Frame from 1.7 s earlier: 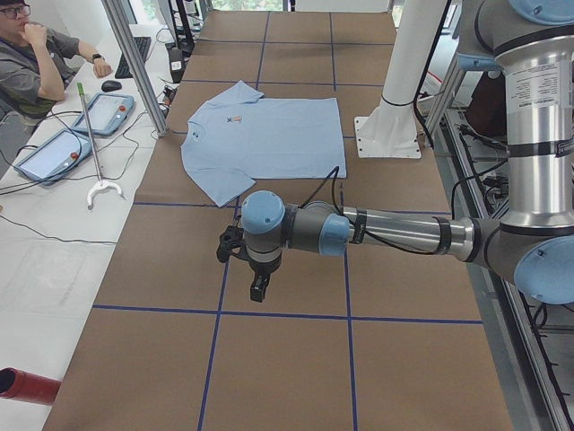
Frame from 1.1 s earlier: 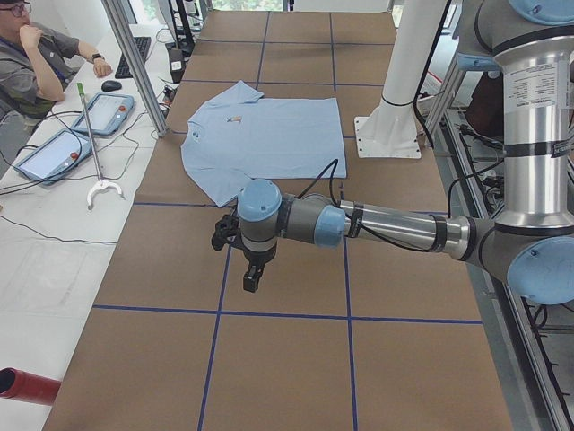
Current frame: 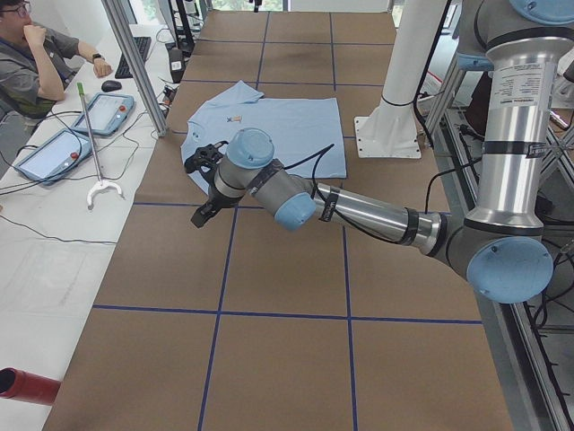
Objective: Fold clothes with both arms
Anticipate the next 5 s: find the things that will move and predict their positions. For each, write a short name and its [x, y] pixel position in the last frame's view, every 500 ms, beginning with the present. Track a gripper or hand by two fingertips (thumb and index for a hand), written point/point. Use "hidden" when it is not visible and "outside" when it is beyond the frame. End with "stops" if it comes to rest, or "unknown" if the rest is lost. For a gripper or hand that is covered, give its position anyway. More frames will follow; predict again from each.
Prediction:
hand on the left: [21, 34]/[25, 27] [18, 33]/[22, 27] [15, 33]/[19, 26] [13, 32]/[17, 26] [13, 32]/[17, 26] [13, 32]/[17, 25] [13, 31]/[18, 25] [14, 31]/[18, 25] [15, 31]/[18, 25] [20, 33]/[24, 28] [70, 51]/[76, 53]
hand on the right: [95, 73]/[100, 77] [95, 73]/[101, 77] [96, 73]/[101, 77] [96, 73]/[102, 77] [96, 73]/[102, 77] [97, 73]/[102, 76] [97, 72]/[102, 76] [97, 72]/[102, 76] [97, 72]/[102, 76] [96, 72]/[101, 76] [83, 73]/[88, 78]
robot's right gripper: [255, 15]/[251, 7] [234, 46]/[234, 39] [231, 80]/[233, 74] [234, 87]/[236, 80] [236, 88]/[238, 81] [237, 90]/[239, 84] [238, 87]/[238, 87] [241, 84]/[241, 84] stops

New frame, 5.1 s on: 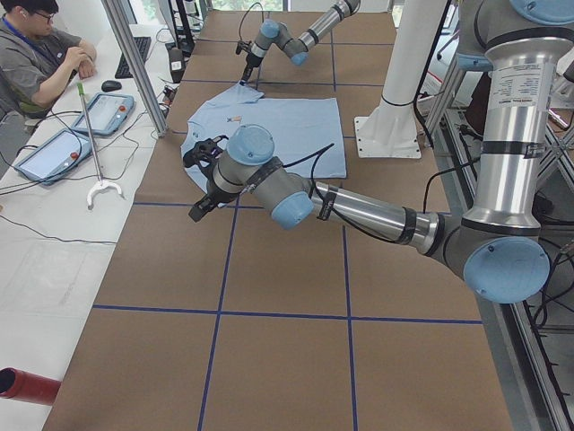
hand on the left: [84, 56]/[91, 60] [79, 56]/[84, 61] [74, 57]/[78, 62] stops
robot's left gripper: [198, 217]/[222, 197] [198, 216]/[222, 197] [198, 217]/[222, 198] [198, 218]/[222, 198] [198, 218]/[222, 199] [191, 201]/[216, 183] [196, 176]/[213, 157] [201, 178]/[208, 160] [200, 194]/[204, 180] [209, 201]/[211, 190] [210, 205]/[213, 195]
robot's right gripper: [241, 87]/[242, 83] [238, 82]/[238, 82] [232, 85]/[233, 85] [232, 102]/[232, 102] [237, 110]/[237, 109] [228, 106]/[232, 97] [216, 64]/[219, 55] [219, 26]/[220, 18] stops

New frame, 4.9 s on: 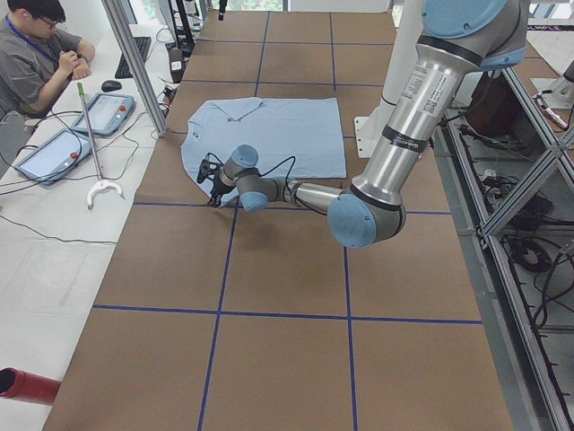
robot's left gripper: [210, 205]/[213, 194] [212, 206]/[215, 195] [214, 207]/[217, 196] [217, 207]/[220, 197] [219, 197]/[219, 195] [221, 179]/[221, 179] [232, 160]/[232, 159] [229, 156]/[229, 156] [226, 156]/[225, 152] [237, 148]/[240, 132] [278, 138]/[282, 119]
robot's right gripper: [221, 23]/[222, 15] [222, 23]/[223, 15] [222, 23]/[223, 15] [223, 24]/[223, 16] [223, 24]/[224, 16] [223, 24]/[224, 16] [225, 24]/[226, 17] [225, 26]/[226, 18] [226, 28]/[227, 20] [242, 41]/[243, 34] [284, 63]/[286, 56]

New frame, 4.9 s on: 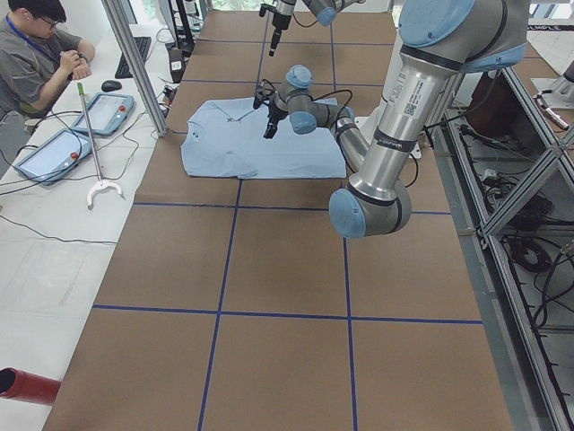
robot's left gripper: [266, 138]/[270, 119] [314, 147]/[314, 128] [350, 161]/[346, 147] [351, 170]/[348, 159] [344, 174]/[341, 163] [341, 178]/[339, 167] [342, 179]/[339, 169] [341, 177]/[339, 167] [341, 177]/[339, 168] [340, 173]/[340, 173] [337, 165]/[337, 165]
robot's right gripper: [271, 58]/[273, 52] [314, 74]/[317, 68] [332, 80]/[335, 76] [333, 80]/[335, 76] [333, 80]/[335, 76] [333, 80]/[335, 77] [332, 81]/[334, 77] [332, 81]/[334, 77] [332, 81]/[334, 77] [332, 83]/[334, 79] [330, 89]/[333, 85]

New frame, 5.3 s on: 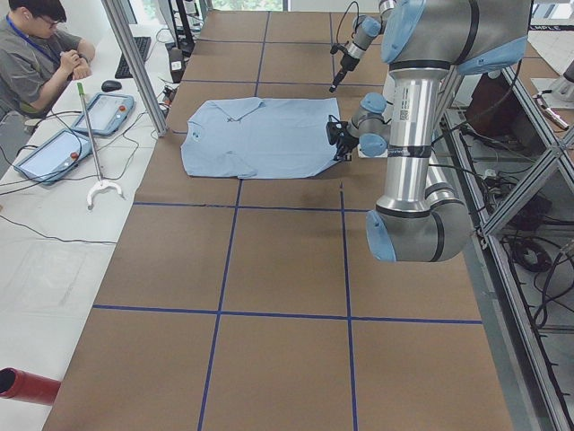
light blue T-shirt: [262, 138] [261, 138] [261, 138] [261, 138] [261, 138] [261, 138] [261, 138] [261, 137] [270, 130] [272, 127] [265, 129]
robot's left gripper: [335, 160]/[335, 160] [333, 157]/[333, 157] [332, 155]/[332, 155] [331, 155]/[331, 154] [330, 155]/[330, 154] [330, 155]/[330, 155] [330, 155]/[330, 155] [331, 155]/[330, 155] [341, 130]/[341, 129] [334, 99]/[334, 99] [283, 108]/[284, 107]
robot's right gripper: [330, 93]/[333, 89] [330, 98]/[333, 93] [331, 100]/[334, 96] [332, 105]/[334, 102] [331, 105]/[333, 101] [331, 104]/[333, 100] [331, 104]/[332, 101] [332, 99]/[332, 99] [340, 74]/[340, 74] [330, 57]/[330, 56] [292, 63]/[292, 63]

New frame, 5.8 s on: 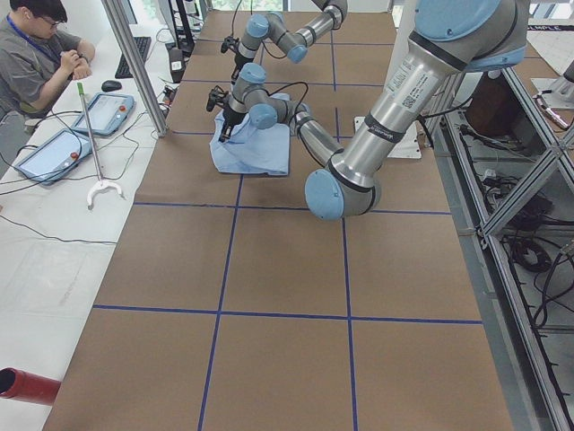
light blue T-shirt: [252, 133] [251, 134] [251, 135] [250, 136] [250, 136] [250, 136] [250, 135] [250, 135] [244, 143] [231, 161] [222, 173]
robot's left gripper: [222, 141]/[222, 140] [212, 159]/[212, 158] [215, 161]/[215, 161] [215, 161]/[218, 155] [250, 161]/[257, 145] [273, 171]/[276, 159] [275, 176]/[278, 164] [279, 171]/[280, 170] [268, 172]/[268, 172] [201, 206]/[202, 206] [166, 202]/[166, 202]

